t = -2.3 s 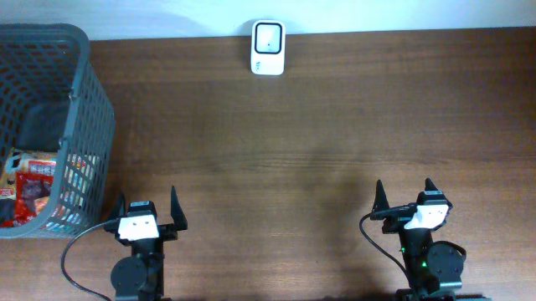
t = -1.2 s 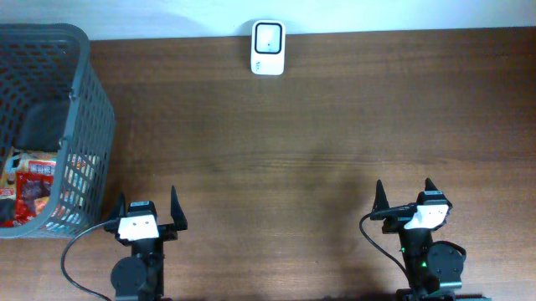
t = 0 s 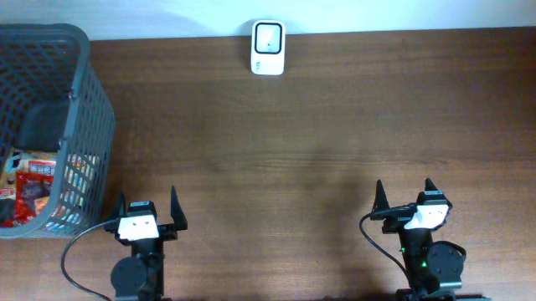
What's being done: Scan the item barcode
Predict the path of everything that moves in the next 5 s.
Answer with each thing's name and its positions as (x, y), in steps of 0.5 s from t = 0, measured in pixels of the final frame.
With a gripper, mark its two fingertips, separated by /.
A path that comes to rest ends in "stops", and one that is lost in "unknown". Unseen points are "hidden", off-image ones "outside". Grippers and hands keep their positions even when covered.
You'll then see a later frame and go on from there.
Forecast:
red snack bag: (30, 197) (30, 197) (30, 197) (30, 197) (30, 197) (30, 197) (30, 197) (30, 197) (29, 196) (33, 104) (175, 95)
left gripper: (122, 191)/(173, 186) (142, 179)/(204, 199) (144, 140)/(207, 172) (170, 116)/(221, 157) (128, 92)/(179, 116) (95, 119)/(133, 133) (62, 146)/(87, 150) (34, 169)/(49, 165) (28, 176)/(43, 172) (29, 86)/(28, 103) (175, 83)/(181, 95)

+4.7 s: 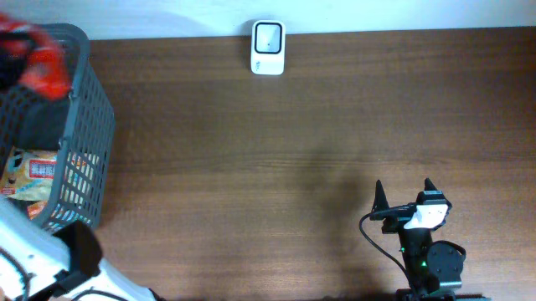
red snack bag: (35, 59) (254, 116) (277, 138) (282, 142) stops
yellow snack bag: (44, 176) (44, 176) (44, 176) (44, 176) (44, 176) (40, 177) (60, 48) (318, 100) (327, 114) (336, 128) (343, 139)
left gripper: (30, 40)/(22, 67) (258, 108)/(271, 111) (282, 116)/(295, 120) (41, 55)/(58, 60) (25, 146)/(44, 138) (40, 171)/(52, 166) (46, 32)/(64, 84) (328, 102)/(318, 125) (213, 124)/(211, 133) (97, 146)/(104, 140) (10, 170)/(24, 155)

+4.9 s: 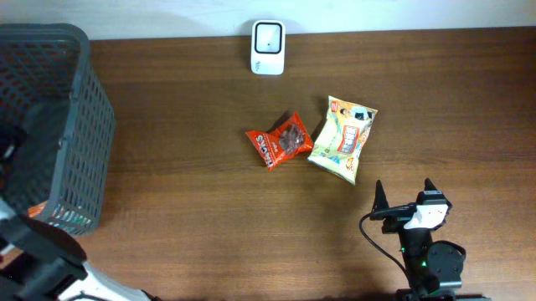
small orange pack: (44, 209) (44, 209) (39, 178) (177, 151) (314, 125) (317, 140) stops
small teal tissue pack: (69, 214) (69, 214) (71, 211) (71, 211) (71, 211) (71, 211) (71, 211) (71, 211) (70, 209) hidden (117, 55)
left gripper: (4, 163)/(18, 146) (35, 196)/(48, 188) (29, 179)/(44, 167) (175, 146)/(176, 151) (321, 114)/(309, 135) (250, 32)/(248, 67) (135, 96)/(147, 105) (21, 161)/(46, 142) (41, 193)/(56, 180) (39, 197)/(51, 188) (94, 92)/(103, 106)

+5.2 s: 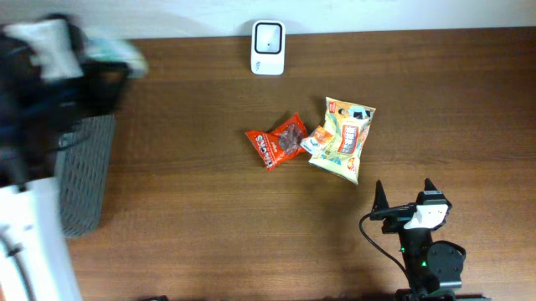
small teal tissue pack: (117, 55) (297, 118) (354, 141) (354, 141) (354, 141) (354, 141) (354, 141) (354, 142) (355, 145) (330, 112) (285, 58)
left gripper: (117, 48)/(126, 72) (293, 104)/(283, 133) (307, 101)/(296, 135) (227, 62)/(226, 94) (189, 55)/(193, 89) stops
right gripper: (379, 180)/(428, 178) (379, 180)/(428, 178) (379, 180)/(428, 178) (379, 179)/(428, 178) (375, 186)/(422, 174) (363, 180)/(405, 153) (346, 131)/(384, 117) (332, 138)/(362, 132) (338, 148)/(365, 144) (321, 115)/(335, 104) (283, 65)/(283, 48)

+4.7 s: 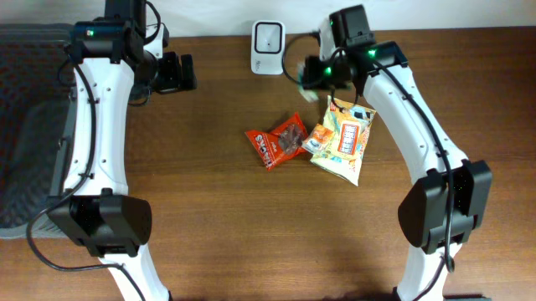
small orange pack: (317, 139) (317, 139) (317, 139) (317, 139) (317, 139) (317, 139) (317, 139) (317, 139) (318, 140) (322, 145) (325, 150)
small teal tissue pack: (307, 82) (265, 37) (307, 19) (467, 97) (512, 139) (514, 145) stops
right gripper: (303, 85)/(308, 67) (265, 48)/(261, 31) (311, 30)/(306, 14) (473, 103)/(470, 85) (497, 122)/(490, 90) (383, 124)/(400, 115) (312, 127)/(342, 131) (301, 131)/(329, 131) (302, 137)/(327, 137) (321, 142)/(346, 145) (339, 147)/(365, 152)

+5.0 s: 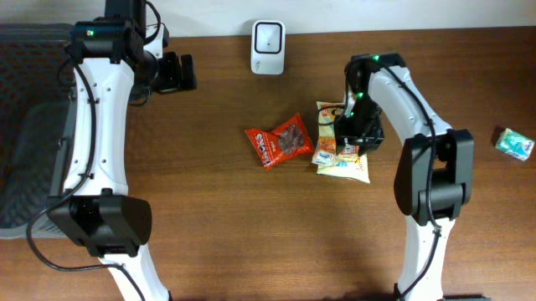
red snack bag: (280, 142) (254, 135) (231, 129) stops
small orange pack: (325, 150) (291, 149) (263, 149) (267, 151) (266, 151) (266, 147) (277, 121) (275, 112) (286, 44) hidden hidden
right gripper: (339, 147)/(365, 152) (288, 144)/(306, 138) (249, 139)/(260, 127) (274, 132)/(295, 138) (270, 145)/(282, 139) (268, 145)/(274, 135) (279, 122)/(282, 115) (277, 113)/(279, 107) (286, 53)/(290, 43) (278, 41)/(285, 33) (308, 43)/(318, 37)

